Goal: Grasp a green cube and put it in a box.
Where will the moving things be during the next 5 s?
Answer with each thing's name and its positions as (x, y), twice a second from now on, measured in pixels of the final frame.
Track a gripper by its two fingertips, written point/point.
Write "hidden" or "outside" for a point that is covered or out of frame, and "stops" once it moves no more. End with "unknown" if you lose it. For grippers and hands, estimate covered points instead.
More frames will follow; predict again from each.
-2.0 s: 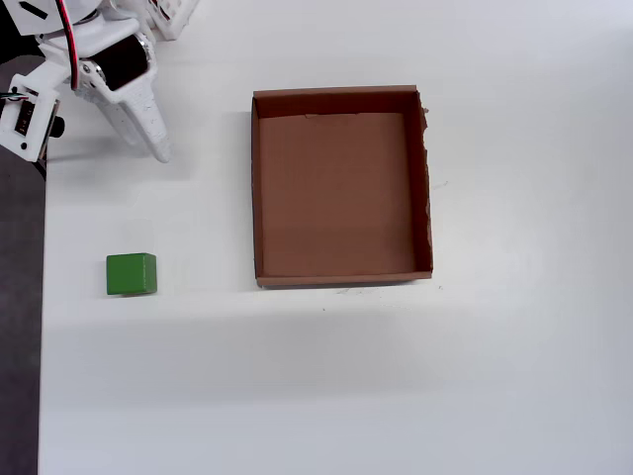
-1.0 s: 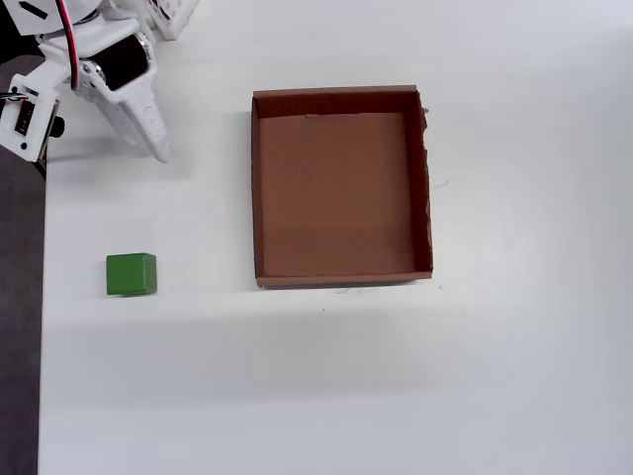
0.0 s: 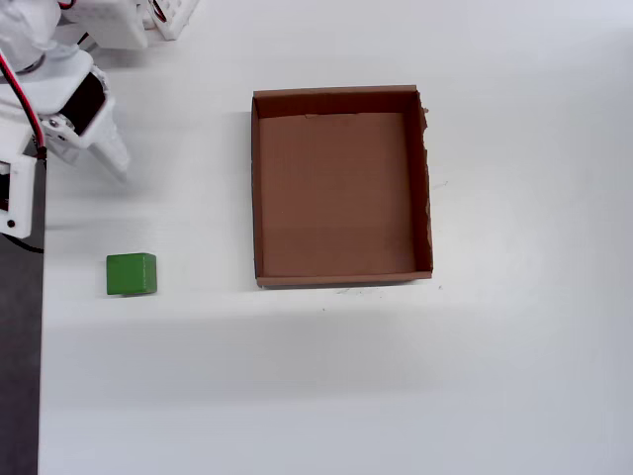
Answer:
gripper: (75, 153)/(85, 158) (75, 178)/(90, 183) (88, 222)/(110, 227) (87, 237)/(111, 240) (85, 250)/(109, 252) (100, 254)/(123, 256) (102, 265)/(125, 267) (105, 270)/(123, 271) (107, 271)/(116, 272) (107, 272)/(111, 272) (107, 272)/(108, 272)

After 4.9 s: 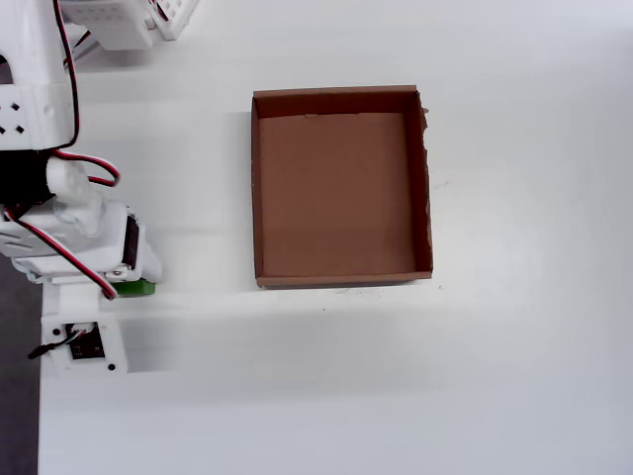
green cube: (131, 275) (129, 270) hidden hidden hidden hidden hidden (339, 187) stops
gripper: (107, 272)/(108, 272) (118, 254)/(118, 254) (169, 195)/(170, 195) (237, 148)/(237, 148) (287, 165)/(287, 165) (301, 178)/(302, 178) (306, 180)/(314, 179) (189, 178)/(201, 181) (94, 88)/(102, 95) (109, 99)/(115, 105) (111, 98)/(117, 104)

